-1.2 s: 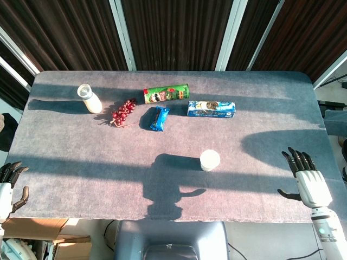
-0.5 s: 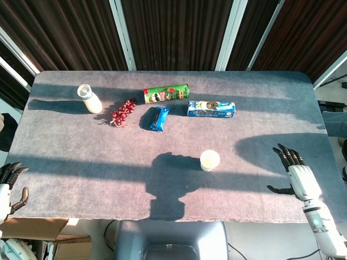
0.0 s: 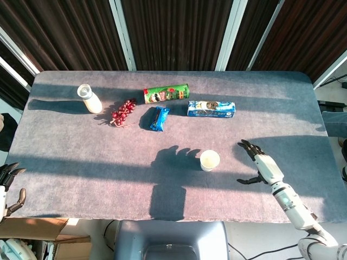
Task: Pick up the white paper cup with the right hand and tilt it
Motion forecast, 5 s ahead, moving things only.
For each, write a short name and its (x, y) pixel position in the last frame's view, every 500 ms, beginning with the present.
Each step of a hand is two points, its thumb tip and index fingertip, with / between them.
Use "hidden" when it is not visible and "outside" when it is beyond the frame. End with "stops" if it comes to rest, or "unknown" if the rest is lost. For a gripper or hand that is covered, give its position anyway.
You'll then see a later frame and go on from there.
white paper cup: (209, 161) (209, 161) (209, 161) (209, 161) (215, 161) (224, 161) stops
right robot hand: (237, 180)/(238, 144) (220, 178)/(220, 142) (211, 173)/(211, 140) (205, 173)/(203, 150) (210, 170)/(209, 151) (222, 171)/(216, 151) (225, 172)/(215, 146) (230, 171)/(220, 142) (236, 170)/(228, 142) (234, 170)/(227, 150) (233, 167)/(225, 149)

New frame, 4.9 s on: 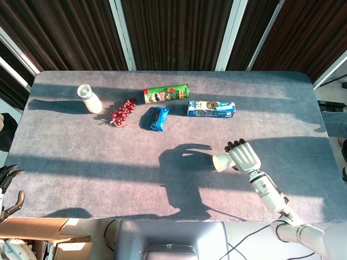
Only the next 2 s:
white paper cup: (226, 161) (225, 158) (223, 160) (219, 163) (216, 165)
right robot hand: (234, 168)/(226, 149) (232, 163)/(220, 147) (237, 155)/(213, 149) (232, 153)/(210, 146) (227, 156)/(207, 142)

